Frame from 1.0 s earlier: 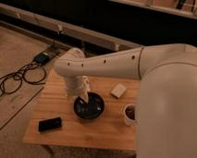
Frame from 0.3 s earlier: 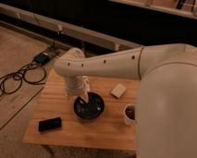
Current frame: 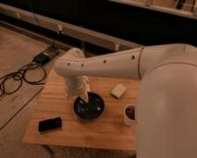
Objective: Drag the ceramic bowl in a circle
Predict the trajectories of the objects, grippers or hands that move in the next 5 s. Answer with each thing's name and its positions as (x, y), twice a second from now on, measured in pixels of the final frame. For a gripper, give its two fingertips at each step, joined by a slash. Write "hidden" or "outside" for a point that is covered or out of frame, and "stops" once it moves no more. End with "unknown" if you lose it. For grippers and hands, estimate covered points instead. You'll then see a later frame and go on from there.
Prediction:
dark ceramic bowl: (89, 106) (89, 106) (89, 106) (89, 106) (89, 106) (89, 106) (90, 106) (91, 105) (85, 99) (78, 105) (84, 115)
small white bottle: (86, 88) (86, 88) (86, 88) (86, 88) (86, 88) (86, 88) (86, 88) (86, 88) (83, 85) stops
robot's right gripper: (69, 104)/(88, 102) (69, 104)/(88, 102) (69, 104)/(88, 102) (69, 104)/(88, 102) (69, 109)/(85, 103) (66, 110)/(82, 104) (68, 111)/(81, 106) (76, 109)/(78, 108) (71, 104)/(72, 104) (63, 110)/(65, 110) (67, 117)/(69, 117)

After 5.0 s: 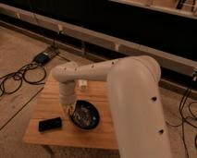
dark ceramic bowl: (84, 115) (101, 111) (94, 101) (79, 104) (80, 116) (94, 119) (99, 107) (86, 103) (78, 108) (88, 116) (98, 110)
robot's right gripper: (67, 117)/(69, 117) (85, 111)/(86, 111) (80, 104)/(81, 103) (62, 107)/(63, 107) (62, 120)/(64, 119) (79, 119)/(80, 119) (86, 107)/(87, 107) (72, 105)/(73, 104) (62, 113)/(63, 113) (70, 120)/(72, 120) (83, 112)/(85, 112)

